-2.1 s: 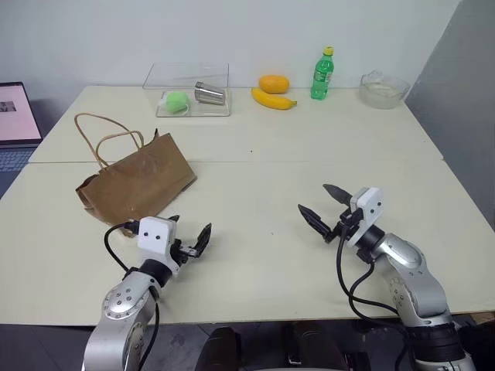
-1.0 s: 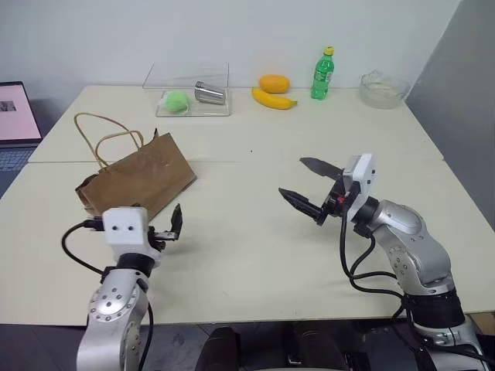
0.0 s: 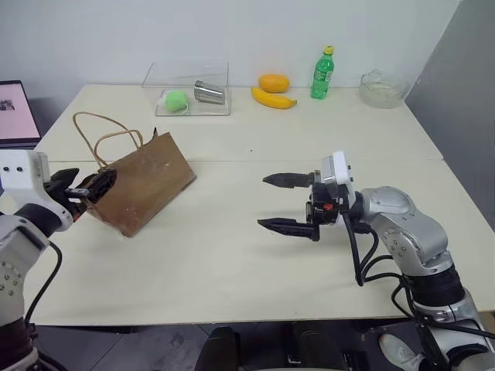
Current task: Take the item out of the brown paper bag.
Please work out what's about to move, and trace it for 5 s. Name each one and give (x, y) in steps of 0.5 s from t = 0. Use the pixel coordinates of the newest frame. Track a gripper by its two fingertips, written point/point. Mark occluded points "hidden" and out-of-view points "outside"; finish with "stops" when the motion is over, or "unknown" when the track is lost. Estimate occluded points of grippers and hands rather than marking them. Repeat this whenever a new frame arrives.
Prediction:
brown paper bag: (137, 182) (137, 182) (146, 174) (167, 156) (189, 137) (213, 138) (215, 145) (218, 153) (215, 158) (213, 159) (210, 160)
left gripper: (79, 169)/(115, 170) (88, 150)/(117, 153) (112, 128)/(133, 132) (146, 99)/(159, 102) (180, 69)/(186, 72) (208, 69)/(211, 72) (212, 80)/(214, 83) (215, 91)/(218, 94) (212, 103)/(218, 111) (191, 117)/(206, 133) (155, 147)/(180, 168)
right gripper: (262, 180)/(258, 221) (260, 183)/(256, 226) (263, 186)/(258, 229) (276, 189)/(268, 228) (289, 191)/(277, 227) (297, 191)/(281, 225) (300, 184)/(282, 216) (304, 176)/(283, 207) (304, 175)/(282, 205) (295, 168)/(275, 199) (282, 147)/(262, 180)

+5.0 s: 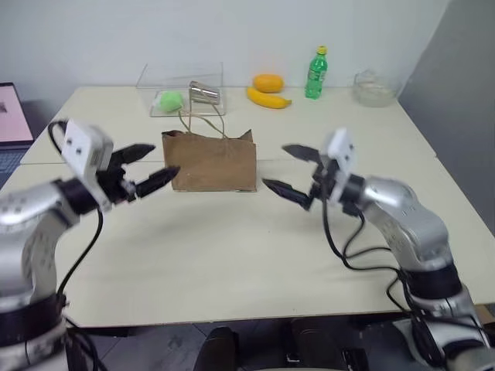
brown paper bag: (210, 160) (207, 161) (206, 163) (203, 179) (203, 205) (204, 207) (204, 210) (204, 212) (203, 211) (203, 210) (202, 203)
left gripper: (155, 147)/(180, 168) (168, 186)/(195, 205) (170, 198)/(197, 217) (181, 213)/(206, 235) (184, 226)/(205, 250) (181, 227)/(195, 258) (179, 229)/(185, 266) (184, 228)/(185, 266) (201, 221)/(202, 244) (218, 214)/(220, 222) (221, 189)/(224, 191)
right gripper: (282, 147)/(262, 180) (245, 121)/(234, 147) (226, 138)/(223, 157) (234, 176)/(232, 186) (254, 210)/(252, 217) (263, 229)/(263, 244) (273, 249)/(274, 272) (276, 257)/(278, 285) (265, 254)/(266, 281) (253, 250)/(254, 277) (226, 246)/(228, 273)

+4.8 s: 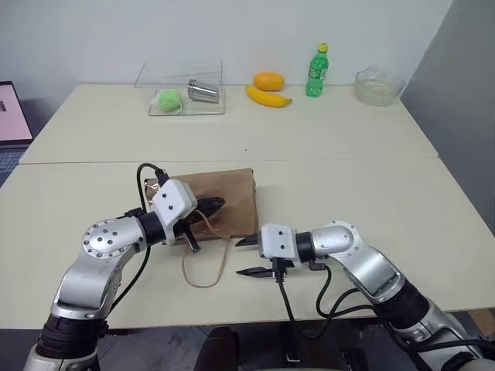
brown paper bag: (202, 207) (203, 198) (204, 195) (205, 195) (207, 195) (211, 192) stops
left gripper: (222, 199)/(225, 202) (219, 173)/(221, 175) (218, 164)/(220, 166) (217, 164)/(220, 167) (217, 157)/(220, 160) (209, 132)/(212, 134) (202, 102)/(205, 105) (208, 100)/(211, 102) (216, 102)/(219, 105) (224, 100)/(227, 103) (225, 99)/(228, 101)
right gripper: (235, 245)/(236, 272) (212, 248)/(217, 275) (207, 248)/(217, 267) (212, 237)/(215, 242) (216, 247)/(217, 249) (221, 250)/(222, 252) (224, 252)/(225, 254) (230, 243)/(236, 257) (242, 222)/(248, 251) (201, 194)/(198, 227) (197, 181)/(194, 212)

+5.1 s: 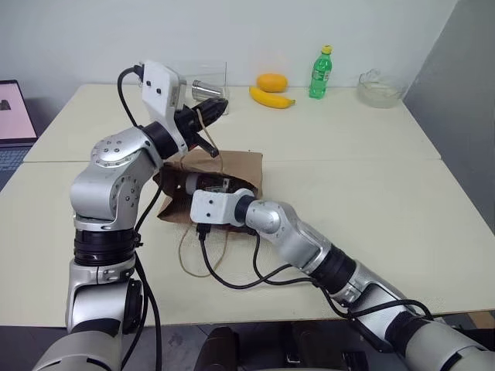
brown paper bag: (210, 192) (212, 190) (215, 188) (217, 188) (218, 189) (219, 190) (223, 191) (220, 190) (223, 190) (220, 186) (216, 172)
red ketchup bottle: (218, 189) (218, 188) (217, 187) (218, 186) (218, 187) (217, 188) (289, 98) (336, 148) (344, 167) stops
left gripper: (225, 99)/(228, 101) (225, 98)/(228, 100) (225, 97)/(228, 99) (225, 97)/(228, 99) (224, 97)/(227, 100) (224, 97)/(227, 100) (222, 97)/(225, 100) (221, 97)/(224, 100) (220, 98)/(223, 100) (204, 94)/(207, 97) (168, 83)/(193, 96)
right gripper: (199, 179)/(196, 209) (202, 177)/(200, 206) (205, 175)/(204, 200) (209, 173)/(209, 202) (212, 169)/(213, 207) (216, 166)/(218, 213) (293, 81)/(276, 118) (330, 137)/(324, 159) (343, 153)/(340, 180) (303, 172)/(288, 207) (281, 182)/(265, 217)

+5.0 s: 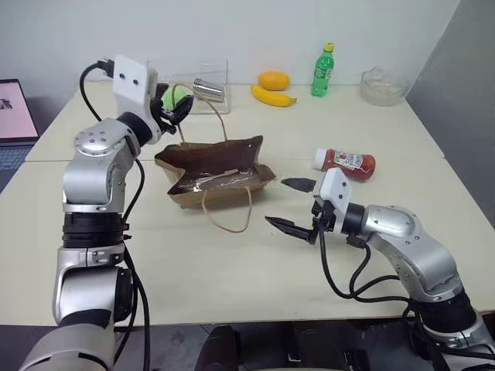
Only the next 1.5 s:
brown paper bag: (216, 172) (201, 166) (186, 160) (177, 156)
left gripper: (168, 83)/(193, 96) (172, 122)/(200, 135) (176, 160)/(208, 174) (179, 183)/(213, 197)

